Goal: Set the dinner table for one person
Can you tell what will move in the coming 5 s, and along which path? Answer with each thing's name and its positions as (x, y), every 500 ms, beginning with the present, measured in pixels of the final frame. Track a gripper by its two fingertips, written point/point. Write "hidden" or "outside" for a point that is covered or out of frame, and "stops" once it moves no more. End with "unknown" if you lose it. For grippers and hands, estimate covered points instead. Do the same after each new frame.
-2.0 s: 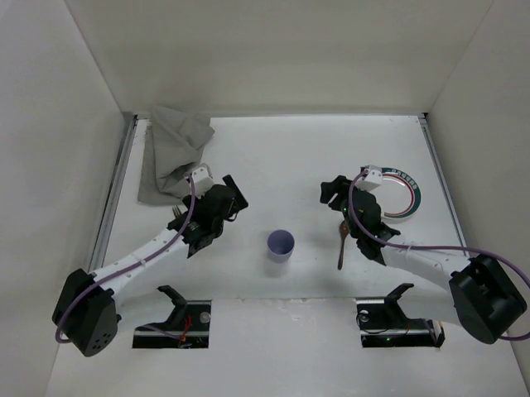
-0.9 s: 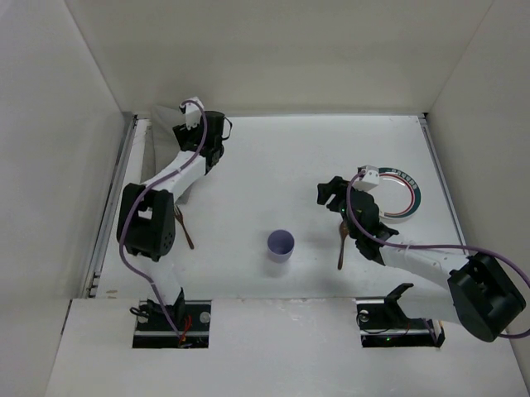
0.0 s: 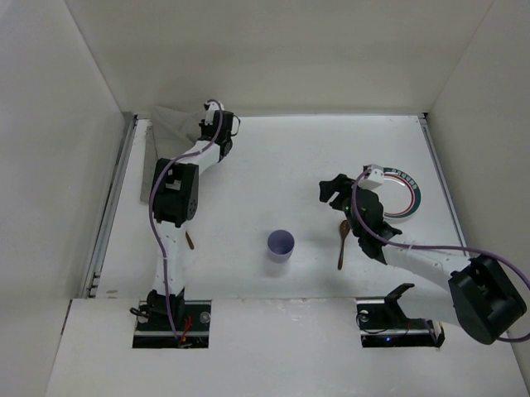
grey cloth placemat: (171, 155) (171, 155) (171, 155) (171, 155) (171, 155) (173, 154) (210, 136) (258, 155) (258, 155) (258, 155) (263, 161)
left gripper: (200, 125)/(205, 124) (254, 118)/(257, 117) (188, 139)/(201, 130) (181, 140)/(195, 132) (186, 140)/(199, 133) (196, 135)/(200, 133) (264, 116)/(267, 115) (306, 168)/(311, 165) (209, 165)/(240, 153) (199, 192)/(218, 194) (201, 200)/(213, 201)
right gripper: (321, 198)/(341, 175) (320, 200)/(339, 175) (318, 201)/(337, 176) (317, 202)/(336, 176) (317, 202)/(335, 176) (317, 202)/(335, 176) (321, 199)/(340, 175) (334, 197)/(356, 176) (315, 191)/(333, 167) (316, 190)/(330, 178) (325, 197)/(331, 191)

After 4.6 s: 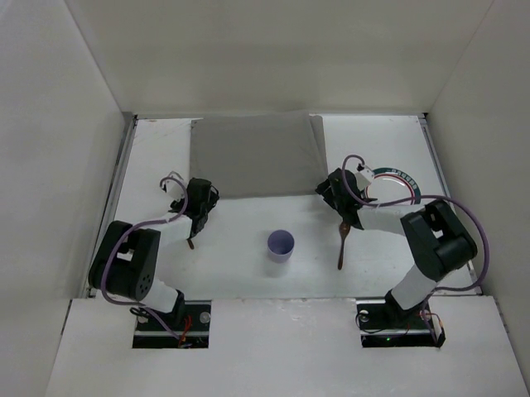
grey cloth placemat: (258, 155) (263, 162) (269, 169) (271, 177) (273, 184) stops
white plate with green rim: (390, 193) (390, 193) (390, 193) (390, 193) (390, 193) (390, 193) (390, 193) (390, 193) (390, 193) (379, 184) (348, 159)
wooden spoon: (343, 243) (343, 243) (343, 243) (341, 241) (339, 240) (334, 236) (331, 230) stops
left gripper: (199, 193)/(217, 195) (202, 201)/(212, 202) (205, 209)/(209, 209) (205, 217)/(209, 217) (206, 224)/(210, 224) (212, 219)/(221, 223) (223, 206)/(238, 216) (218, 207)/(239, 211) (214, 208)/(239, 209) (213, 208)/(237, 209) (210, 208)/(234, 208)
right gripper: (317, 191)/(327, 183) (326, 198)/(332, 193) (335, 206)/(337, 202) (339, 213)/(341, 210) (343, 221)/(345, 218) (338, 229)/(340, 219) (329, 240)/(330, 221) (341, 230)/(351, 212) (385, 213)/(398, 202) (391, 204)/(393, 198) (366, 179)/(368, 174)

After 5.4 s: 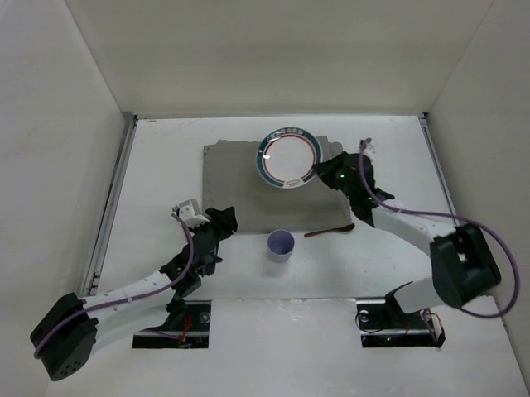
white plate with green rim: (289, 158) (269, 179) stops
purple cup: (281, 246) (281, 246) (281, 246) (281, 246) (280, 241) (284, 210) (313, 153) (316, 149) stops
right gripper: (313, 170)/(316, 165) (292, 184)/(296, 179) (291, 190)/(302, 178) (287, 213)/(296, 194) (285, 234)/(284, 216) (296, 201)/(300, 198) (323, 150)/(327, 150) (324, 147)/(330, 142) (320, 153)/(330, 143) (312, 205)/(317, 186) (306, 225)/(310, 208)

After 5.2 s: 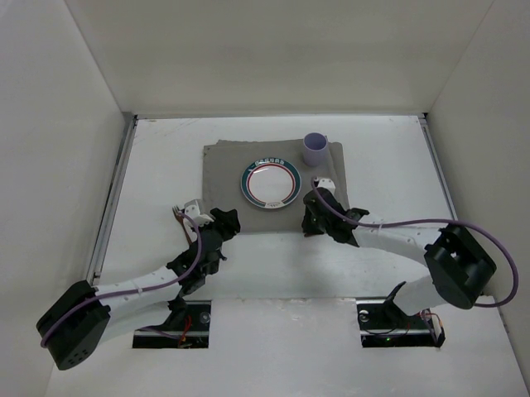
wooden spoon: (330, 230) hidden hidden (336, 239) (337, 240) (338, 241) (338, 240) (332, 226) (318, 198) stops
left gripper: (213, 209)/(235, 210) (212, 209)/(235, 209) (213, 209)/(235, 210) (214, 209)/(236, 210) (211, 209)/(235, 208) (209, 208)/(234, 207) (209, 208)/(234, 207) (210, 209)/(234, 209) (210, 209)/(233, 209) (206, 206)/(226, 207) (195, 211)/(212, 214)
right gripper: (305, 231)/(308, 214) (306, 236)/(309, 221) (316, 240)/(320, 224) (329, 244)/(336, 227) (330, 243)/(339, 232) (332, 242)/(342, 238) (334, 240)/(340, 239) (330, 226)/(335, 226) (315, 199)/(320, 199) (319, 197)/(325, 191) (320, 200)/(329, 179)

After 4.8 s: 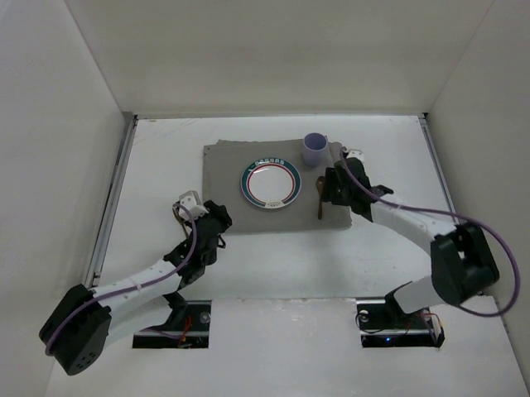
wooden fork: (183, 227) hidden (187, 227) (187, 227) (187, 229) (218, 184) (225, 192) (225, 200) stops
left gripper: (207, 202)/(224, 207) (180, 223)/(197, 222) (180, 226)/(195, 226) (185, 227)/(190, 227) (185, 228)/(190, 227) (216, 186)/(220, 186) (222, 191)/(227, 191) (221, 198)/(229, 198) (216, 195)/(232, 198) (169, 189)/(191, 178) (160, 198)/(182, 204)
right gripper: (323, 198)/(328, 175) (315, 202)/(330, 184) (312, 199)/(332, 182) (308, 203)/(327, 185) (308, 203)/(326, 185) (307, 203)/(326, 185) (308, 202)/(328, 184) (309, 200)/(329, 182) (309, 199)/(329, 181) (319, 201)/(342, 184) (356, 191)/(387, 189)

